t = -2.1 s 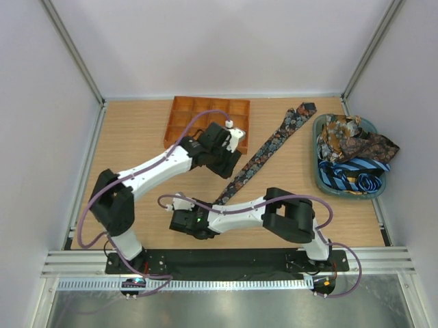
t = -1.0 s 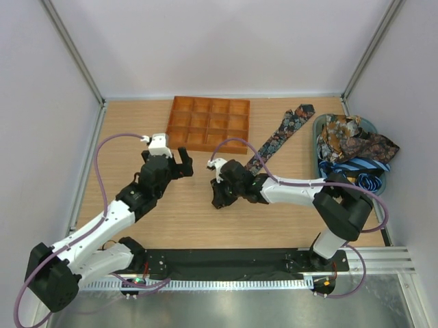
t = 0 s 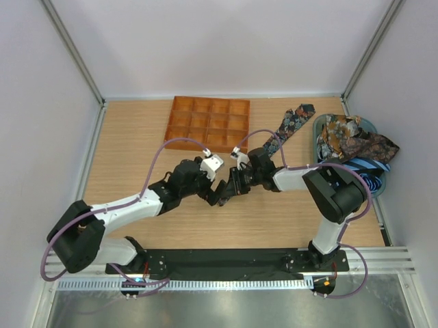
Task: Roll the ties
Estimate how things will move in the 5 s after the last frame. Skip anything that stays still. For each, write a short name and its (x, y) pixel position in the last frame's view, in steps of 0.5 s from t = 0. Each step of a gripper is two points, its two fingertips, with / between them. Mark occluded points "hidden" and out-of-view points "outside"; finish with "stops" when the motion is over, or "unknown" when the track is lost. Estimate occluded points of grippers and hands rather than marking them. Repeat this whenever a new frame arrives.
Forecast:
robot's left gripper: (208, 176)/(224, 193) (213, 182)/(226, 198) (218, 188)/(228, 201) (224, 192)/(229, 199) (224, 193)/(228, 199) (226, 192)/(229, 196) (228, 193)/(231, 197) (226, 191)/(230, 195) (226, 192)/(229, 195) (225, 194)/(228, 196) (223, 195)/(226, 198)
robot's right gripper: (222, 196)/(224, 195) (224, 195)/(225, 194) (223, 194)/(225, 194) (223, 193)/(225, 193) (223, 192)/(226, 192) (228, 185)/(234, 186) (248, 175)/(255, 175) (245, 182)/(253, 180) (219, 220)/(225, 210) (207, 211)/(211, 201) (213, 203)/(215, 194)

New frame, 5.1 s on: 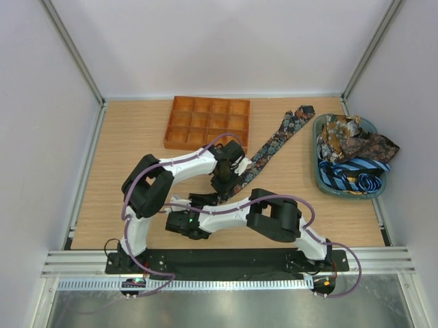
robot's left gripper: (223, 196)/(226, 198) (222, 196)/(225, 199) (219, 190)/(229, 198) (214, 159)/(229, 168) (179, 153)/(203, 156) (174, 160)/(198, 163) (209, 175)/(225, 191) (218, 181)/(231, 199) (221, 186)/(232, 203) (224, 190)/(228, 197) (224, 191)/(228, 196)
robot's right gripper: (214, 203)/(216, 193) (219, 200)/(220, 195) (220, 200)/(221, 197) (220, 203)/(222, 200) (217, 203)/(219, 201) (219, 197)/(221, 196) (224, 193)/(226, 192) (227, 191)/(229, 191) (227, 191)/(229, 191) (226, 190)/(229, 190) (229, 188)/(233, 189)

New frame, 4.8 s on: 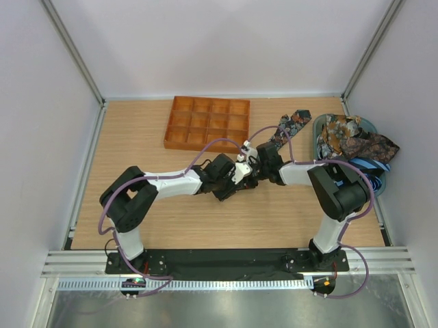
robot's right gripper: (228, 189)/(232, 189) (230, 189)/(231, 189) (229, 188)/(230, 189) (229, 186)/(232, 186) (239, 173)/(244, 175) (248, 182)/(253, 182) (223, 218)/(230, 211) (203, 214)/(210, 201) (214, 203)/(218, 191) (216, 200)/(219, 188) (219, 197)/(220, 190)

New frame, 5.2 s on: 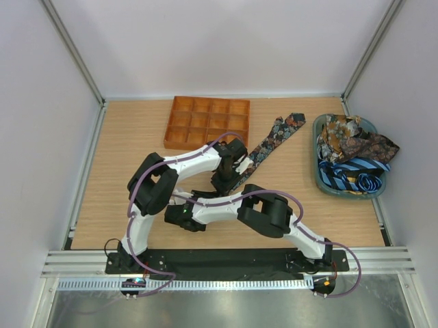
robot's left gripper: (221, 193)/(225, 197) (217, 186)/(229, 197) (215, 162)/(231, 173) (182, 151)/(207, 156) (163, 158)/(188, 155) (194, 169)/(214, 180) (212, 181)/(226, 198) (213, 183)/(226, 201) (216, 185)/(225, 195) (218, 186)/(225, 195) (214, 182)/(226, 195)
robot's right gripper: (220, 196)/(221, 192) (221, 197)/(223, 192) (220, 201)/(222, 196) (216, 203)/(219, 199) (216, 199)/(219, 195) (219, 191)/(222, 190) stops

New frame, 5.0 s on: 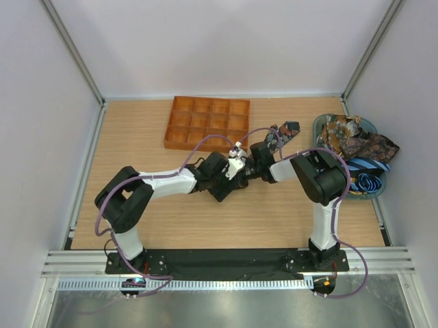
robot's left gripper: (215, 182)/(226, 195) (220, 187)/(225, 193) (222, 187)/(226, 192) (223, 185)/(227, 190) (223, 185)/(227, 190) (222, 187)/(227, 191) (220, 191)/(225, 195) (220, 192)/(225, 196) (218, 194)/(223, 198) (216, 193)/(224, 199) (216, 180)/(230, 191)
robot's right gripper: (220, 190)/(222, 190) (219, 187)/(223, 188) (224, 184)/(229, 185) (243, 175)/(248, 177) (235, 186)/(243, 183) (211, 214)/(220, 203) (211, 205)/(217, 192) (214, 201)/(217, 188) (217, 197)/(219, 187) (218, 196)/(219, 191) (219, 199)/(220, 194)

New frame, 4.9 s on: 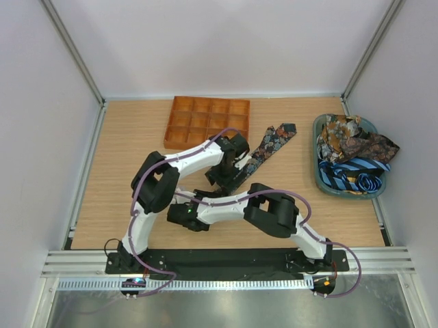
dark floral tie: (259, 154) (257, 158) stops
robot's left gripper: (214, 185)/(227, 196) (212, 156)/(229, 167) (175, 147)/(201, 150) (172, 158)/(196, 159) (202, 173)/(220, 185) (211, 181)/(225, 197) (215, 182)/(227, 199) (219, 187)/(224, 194) (221, 187)/(226, 193) (217, 180)/(229, 195) (224, 185)/(229, 192)
robot's right gripper: (219, 198)/(221, 193) (216, 202)/(219, 197) (216, 202)/(220, 198) (217, 195)/(221, 192) (223, 189)/(226, 189) (223, 189)/(226, 189) (223, 189)/(226, 189) (222, 188)/(226, 189) (225, 186)/(229, 186) stops

